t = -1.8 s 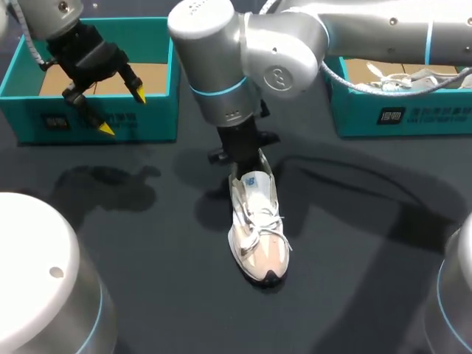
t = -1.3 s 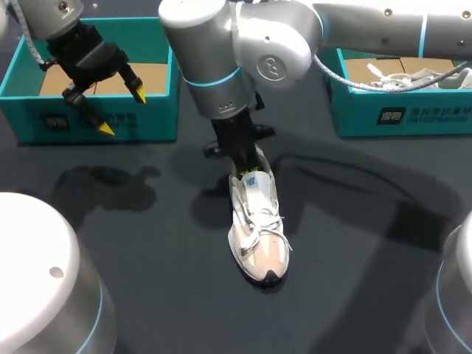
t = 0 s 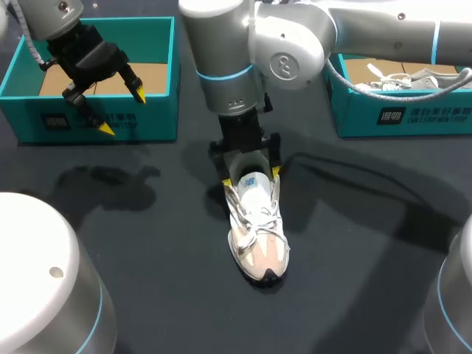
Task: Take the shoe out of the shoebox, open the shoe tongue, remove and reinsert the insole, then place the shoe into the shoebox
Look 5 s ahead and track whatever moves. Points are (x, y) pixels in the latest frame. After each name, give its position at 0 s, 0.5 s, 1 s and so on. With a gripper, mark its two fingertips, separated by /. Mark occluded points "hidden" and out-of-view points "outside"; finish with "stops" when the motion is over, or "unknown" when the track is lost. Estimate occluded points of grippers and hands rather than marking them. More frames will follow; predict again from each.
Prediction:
robot's right gripper: (232, 187)/(270, 177) (232, 188)/(271, 177) (232, 186)/(271, 174) (242, 181)/(267, 174) (256, 195)/(264, 192) (257, 189)/(260, 188) (250, 184)/(257, 182) (250, 181)/(257, 178) (235, 161)/(253, 143) (230, 166)/(240, 131) (245, 160)/(235, 128)

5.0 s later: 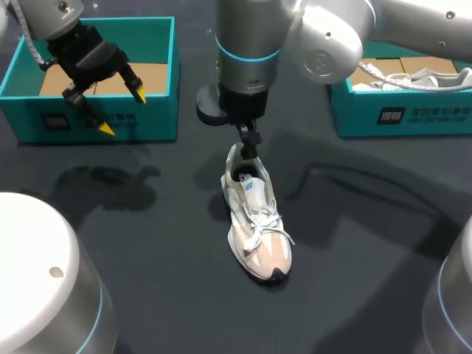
white and pink sneaker: (256, 217) (256, 217) (256, 217) (256, 217) (264, 202) (273, 187) (301, 154) (334, 125) (367, 96) (387, 76) (404, 60)
robot's right gripper: (245, 160)/(235, 128) (246, 161)/(235, 131) (244, 170)/(235, 140) (242, 167)/(238, 151) (239, 162)/(238, 158) (255, 138)/(254, 133) (282, 100)/(282, 95) (300, 88)/(300, 83) (352, 40)/(352, 35) (357, 35)/(356, 30) outside

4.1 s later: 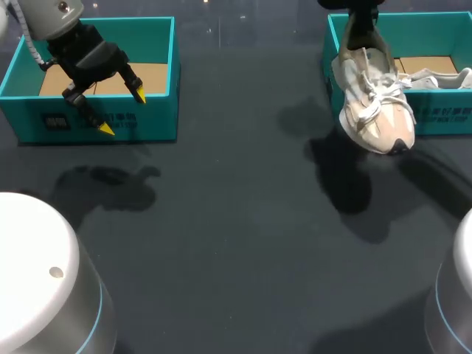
white and pink sneaker: (373, 90) (390, 73) (407, 56) (430, 38) (467, 19) (454, 14) (432, 13) (417, 10) (412, 11) (409, 19) (407, 26)
robot's right gripper: (354, 40)/(353, 35) (366, 29)/(365, 24) outside outside outside outside outside outside outside outside (469, 14)/outside

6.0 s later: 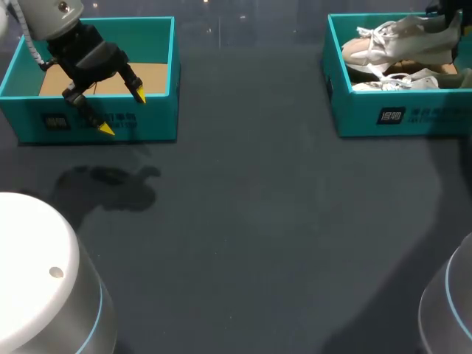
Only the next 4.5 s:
white and pink sneaker: (403, 42) (401, 51) (399, 56) stops
robot's left gripper: (140, 105)/(113, 133) (140, 105)/(113, 133) (140, 105)/(113, 133) (140, 105)/(113, 133) (140, 105)/(113, 133) (140, 105)/(113, 133) (144, 97)/(118, 127) (112, 71)/(103, 105) (81, 63)/(91, 91) (72, 59)/(100, 76)
robot's right gripper: (457, 36)/(462, 34) (451, 45)/(457, 44) (445, 52)/(451, 50) (444, 56)/(450, 55) (437, 54)/(454, 50) (430, 34)/(464, 29) (421, 22)/(458, 16) (407, 27)/(444, 20) (397, 36)/(434, 29) (386, 43)/(423, 34)

